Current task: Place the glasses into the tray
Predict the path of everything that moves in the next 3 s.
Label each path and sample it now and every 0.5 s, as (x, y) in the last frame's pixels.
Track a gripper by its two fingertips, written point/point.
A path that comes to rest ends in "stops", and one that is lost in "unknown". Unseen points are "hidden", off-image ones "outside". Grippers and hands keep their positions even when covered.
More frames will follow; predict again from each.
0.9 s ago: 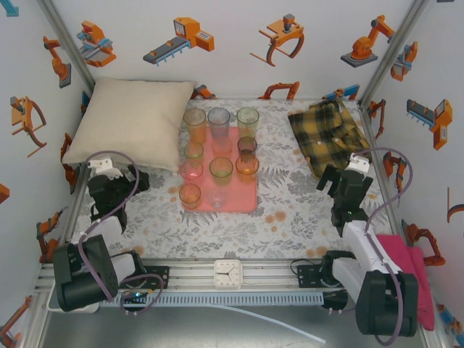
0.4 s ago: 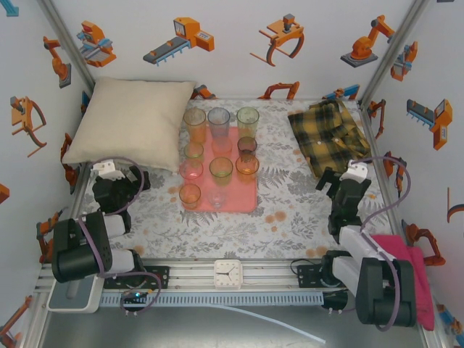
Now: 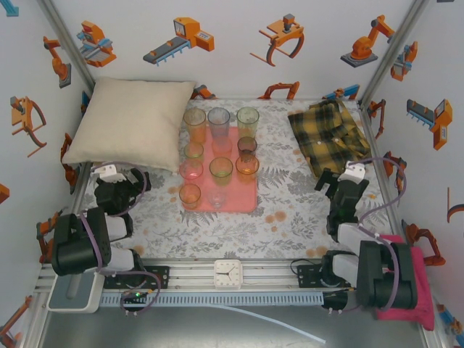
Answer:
robot's left gripper: (119, 171)/(141, 166) (121, 173)/(144, 167) (122, 172)/(144, 167) (124, 167)/(147, 162) (129, 165)/(152, 162) stops
robot's right gripper: (331, 170)/(356, 179) (329, 170)/(355, 177) (317, 169)/(342, 174) (316, 161)/(340, 165) stops

